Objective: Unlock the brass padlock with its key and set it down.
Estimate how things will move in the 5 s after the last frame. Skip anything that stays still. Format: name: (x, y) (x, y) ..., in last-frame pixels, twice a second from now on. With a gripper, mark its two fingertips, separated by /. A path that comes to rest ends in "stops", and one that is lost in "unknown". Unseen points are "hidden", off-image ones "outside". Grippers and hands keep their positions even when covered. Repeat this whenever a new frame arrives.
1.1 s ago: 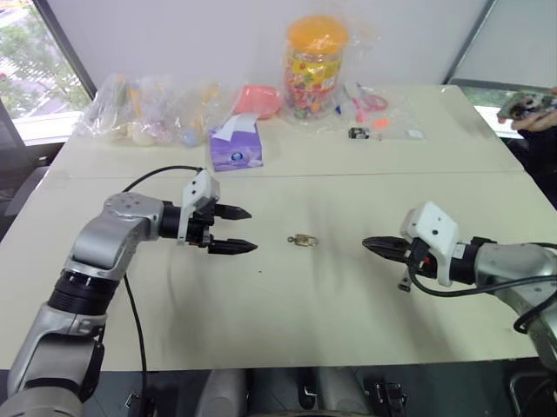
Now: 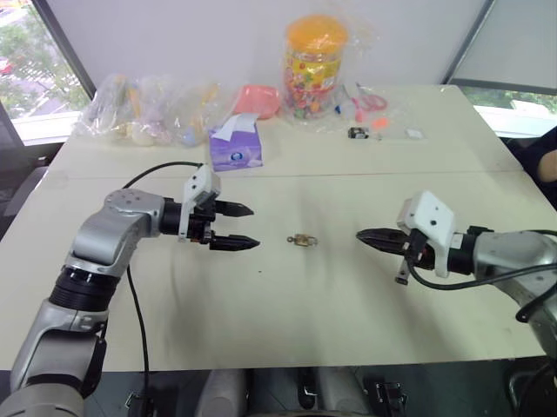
brass padlock: (305, 240) (304, 240) (303, 240) (297, 242) (303, 223) (312, 199) (312, 196) (311, 196) (313, 199) (318, 198) (319, 198)
small metal key: (292, 239) (290, 239) (289, 239) (283, 242) (289, 222) (297, 198) (296, 195) (296, 195) (298, 197) (303, 196) (305, 196)
left gripper: (254, 213)/(260, 243) (257, 214)/(262, 244) (255, 216)/(262, 248) (256, 216)/(263, 248) (270, 206)/(275, 228) (288, 194)/(291, 205) (295, 195)/(297, 196) (299, 195)/(300, 196) (303, 197)/(304, 198) (307, 195)/(308, 197) (305, 195)/(306, 202)
right gripper: (357, 236)/(356, 235) (332, 211)/(321, 252) (304, 223)/(301, 259) (292, 235)/(291, 248) (299, 215)/(297, 229) (309, 190)/(306, 204) (308, 186)/(307, 201) (307, 186)/(306, 202) (310, 188)/(308, 204) (315, 188)/(313, 204) (316, 188)/(313, 204)

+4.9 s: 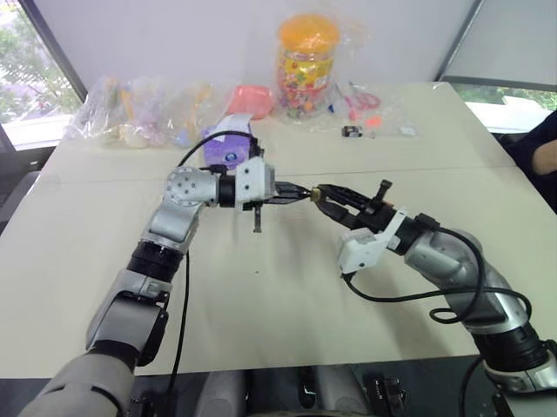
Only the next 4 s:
brass padlock: (320, 196) (313, 207) (311, 206) (312, 206) (301, 205) (304, 199) (303, 203) (308, 204) (313, 232)
small metal key: (306, 194) (298, 206) (295, 205) (295, 206) (284, 204) (286, 198) (288, 200) (293, 201) (301, 230)
left gripper: (310, 192)/(310, 195) (286, 209)/(291, 227) (300, 191)/(307, 210) (303, 200)/(307, 208) (294, 202)/(297, 207) (297, 197)/(299, 201) (298, 200)/(301, 204) (304, 201)/(306, 205) (311, 230)/(314, 230)
right gripper: (318, 186)/(315, 202) (308, 197)/(307, 213) (305, 197)/(305, 215) (305, 189)/(301, 221) (352, 180)/(332, 222) (317, 195)/(314, 191) (317, 204)/(314, 201) (336, 238)/(333, 235) (366, 255)/(364, 253)

